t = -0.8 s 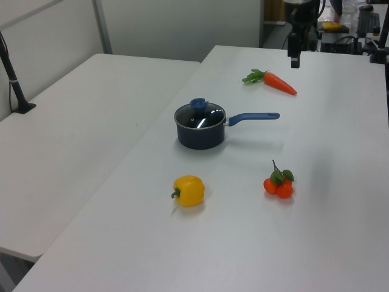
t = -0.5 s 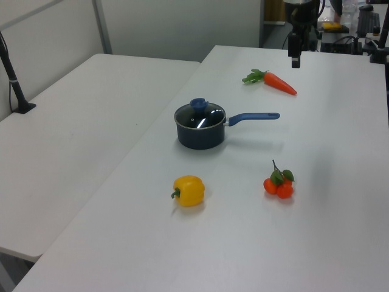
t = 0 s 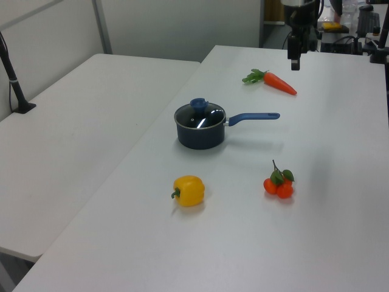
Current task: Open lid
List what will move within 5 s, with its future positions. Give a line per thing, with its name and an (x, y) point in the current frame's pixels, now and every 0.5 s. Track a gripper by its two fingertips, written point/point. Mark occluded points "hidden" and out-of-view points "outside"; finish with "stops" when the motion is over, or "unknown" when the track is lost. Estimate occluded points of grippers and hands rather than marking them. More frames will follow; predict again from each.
glass lid with blue knob: (200, 114) (200, 114) (200, 114) (200, 114) (200, 114) (200, 114) (199, 113) (199, 106) (216, 93) (241, 91) (257, 101)
gripper: (302, 58)/(295, 74) (272, 58)/(259, 72) (239, 77)/(220, 87) (216, 95)/(198, 103) (209, 102)/(192, 113) (206, 105)/(193, 114) (204, 106)/(193, 113) (203, 100)/(192, 106) (218, 84)/(207, 90) (250, 78)/(239, 84) (262, 93)/(252, 100)

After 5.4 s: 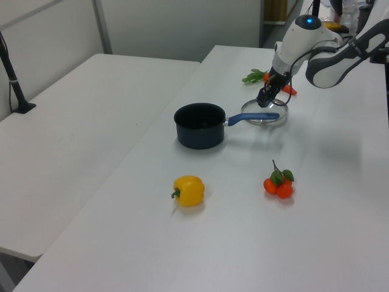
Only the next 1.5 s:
gripper: (269, 102)/(260, 109) (270, 104)/(260, 111) (274, 109)/(261, 119) (275, 82)/(258, 94)

